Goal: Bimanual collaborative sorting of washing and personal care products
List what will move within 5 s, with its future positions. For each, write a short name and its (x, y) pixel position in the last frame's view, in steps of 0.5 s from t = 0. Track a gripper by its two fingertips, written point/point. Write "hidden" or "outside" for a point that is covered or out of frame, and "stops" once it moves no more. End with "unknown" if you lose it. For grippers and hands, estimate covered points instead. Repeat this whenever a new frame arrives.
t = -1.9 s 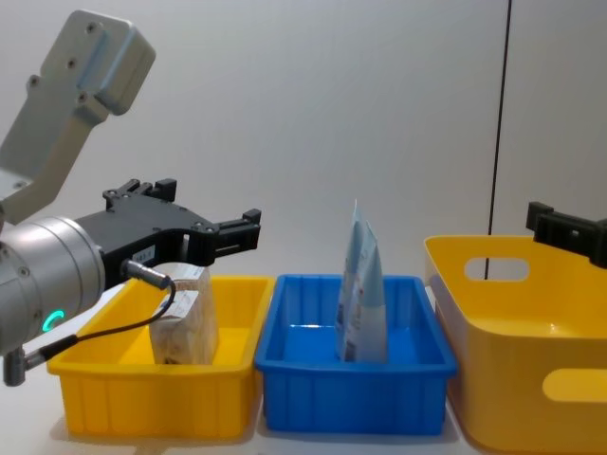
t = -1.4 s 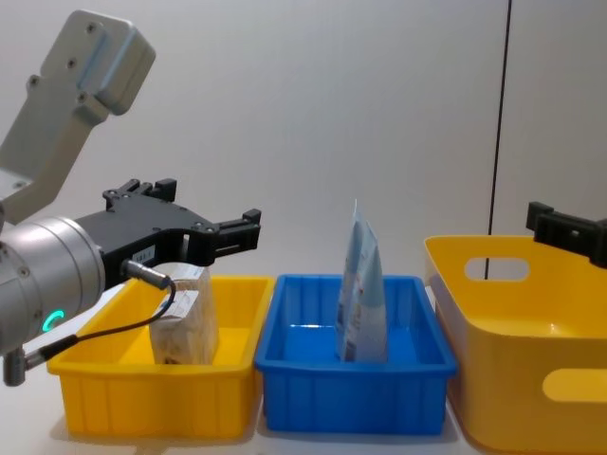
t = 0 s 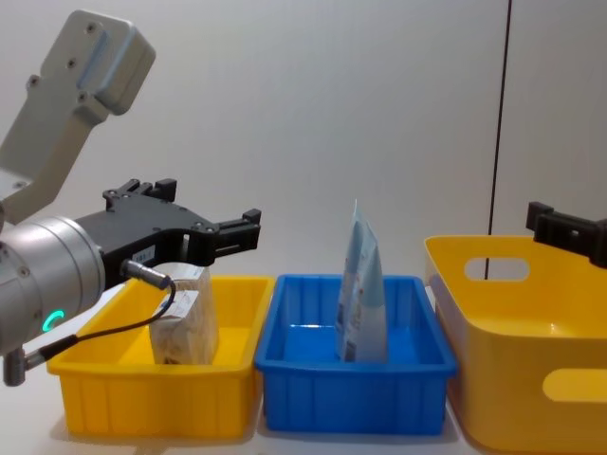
left gripper: (168, 189)/(253, 220) (168, 189)/(253, 220) (170, 203)/(252, 235) (159, 230)/(240, 261) (149, 258)/(229, 287) (143, 279)/(221, 305) (138, 289)/(215, 313) (134, 297)/(211, 318) (135, 303)/(211, 323) (136, 310)/(211, 328) (149, 315)/(200, 327)

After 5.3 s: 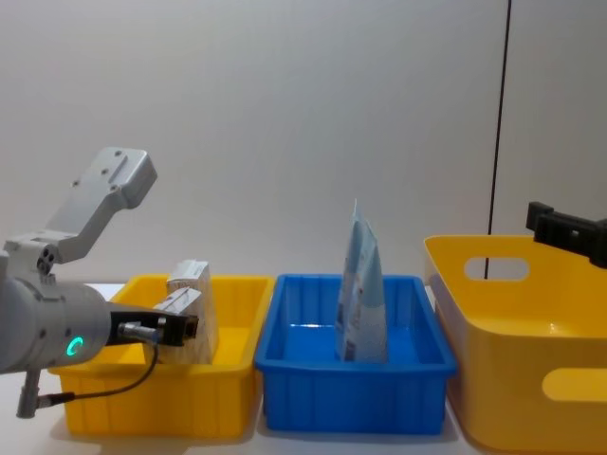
white leaf-patterned carton: (176, 339) (175, 317) (172, 279) (195, 215) (225, 169) (267, 150) (310, 185) (351, 227) (357, 249) (364, 270) (368, 283)
left gripper: (156, 318)/(193, 326) (155, 290)/(191, 299) (152, 244)/(187, 254) (172, 180)/(206, 189) (199, 133)/(233, 142) (237, 110)/(272, 120) (279, 133)/(309, 151) (321, 162)/(344, 189) (329, 180)/(351, 210) (338, 199)/(357, 231) (343, 210)/(361, 244)

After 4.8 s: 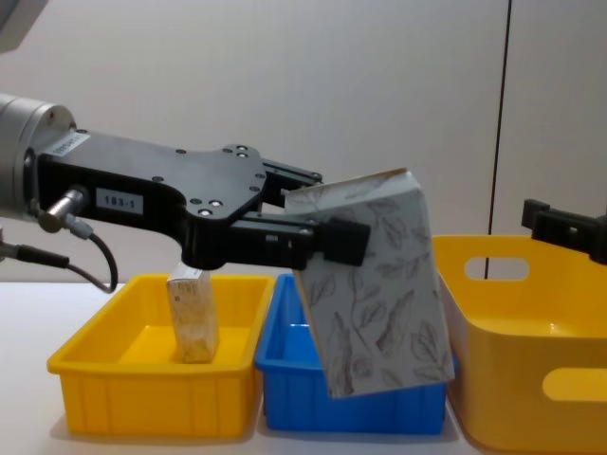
left gripper: (343, 209)/(361, 244) (343, 210)/(361, 245) (343, 210)/(361, 246) (343, 210)/(361, 246) (343, 210)/(361, 246) (343, 210)/(361, 246) (343, 210)/(361, 246) (343, 210)/(361, 246) (344, 210)/(362, 247) (346, 210)/(363, 249) (352, 204)/(362, 260)
right gripper: (530, 213)/(605, 201) (531, 213)/(601, 199) (540, 226)/(592, 207) (531, 238)/(557, 213) (503, 269)/(509, 229) (471, 309)/(470, 249) (435, 323)/(436, 255) (406, 326)/(410, 259) (397, 324)/(402, 268) (392, 321)/(397, 278) (386, 319)/(391, 282)

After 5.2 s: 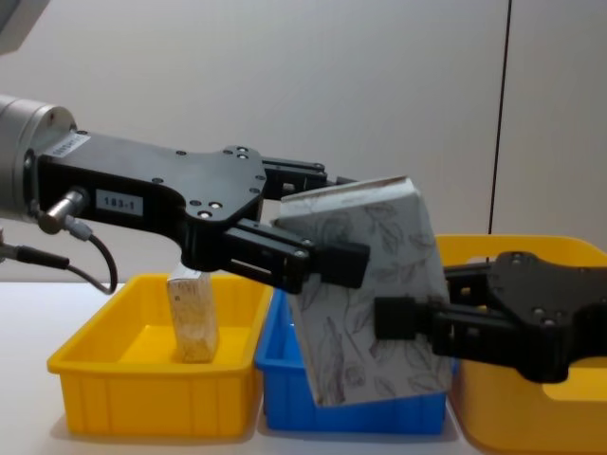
white leaf-patterned carton: (363, 291) (385, 282) (477, 251) (558, 216) (605, 184) (605, 163) (605, 157) (602, 172) (590, 196) (577, 216) (561, 233)
left gripper: (357, 199)/(361, 266) (359, 195)/(359, 271) (360, 195)/(359, 270) (346, 193)/(355, 258) (326, 193)/(352, 244) (304, 214)/(352, 249) (281, 259)/(344, 287) (256, 286)/(324, 315) (245, 293)/(314, 324) (239, 298)/(308, 329) (238, 298)/(307, 331)
right gripper: (383, 318)/(388, 282) (404, 309)/(411, 274) (491, 277)/(506, 248) outside outside outside outside outside outside (573, 231)/(597, 222) (556, 247)/(581, 239)

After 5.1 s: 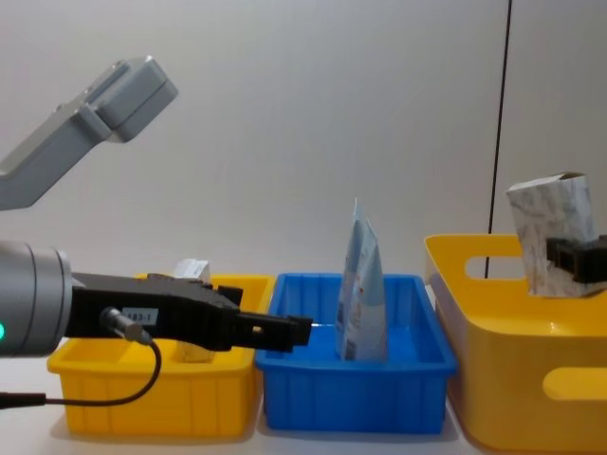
white leaf-patterned carton: (558, 236) (571, 368) (580, 377) (583, 381) stops
right gripper: (552, 250)/(578, 243) (536, 258)/(587, 246) (518, 260)/(588, 244) (474, 252)/(548, 233) (393, 236)/(461, 217) (349, 234)/(416, 215) (338, 242)/(407, 224) (331, 251)/(400, 234) (342, 263)/(411, 248) (341, 271)/(410, 258) (326, 276)/(394, 262)

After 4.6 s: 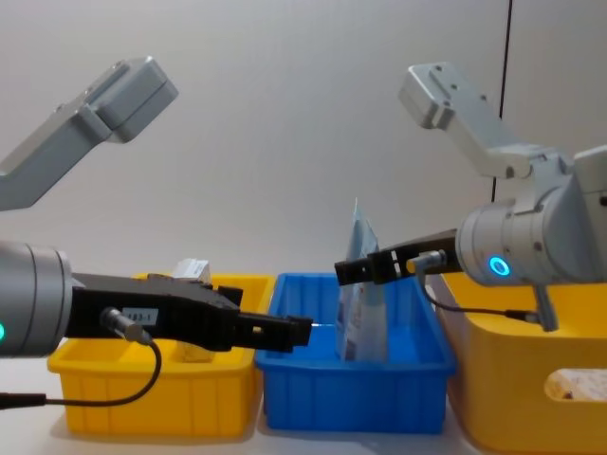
light blue and white tube: (366, 309) (366, 309) (356, 307) (349, 303) (358, 224) (421, 126) (500, 115) (538, 143) (560, 194) (573, 273) (583, 337)
right gripper: (340, 273)/(409, 260) (322, 277)/(391, 263) (329, 273)/(370, 264) (340, 265)/(353, 262) (355, 183)/(368, 180) (425, 84)/(438, 82) (507, 71)/(521, 69) (544, 100)/(557, 98) (553, 122)/(576, 118) (537, 129)/(584, 121) (524, 135)/(591, 122)

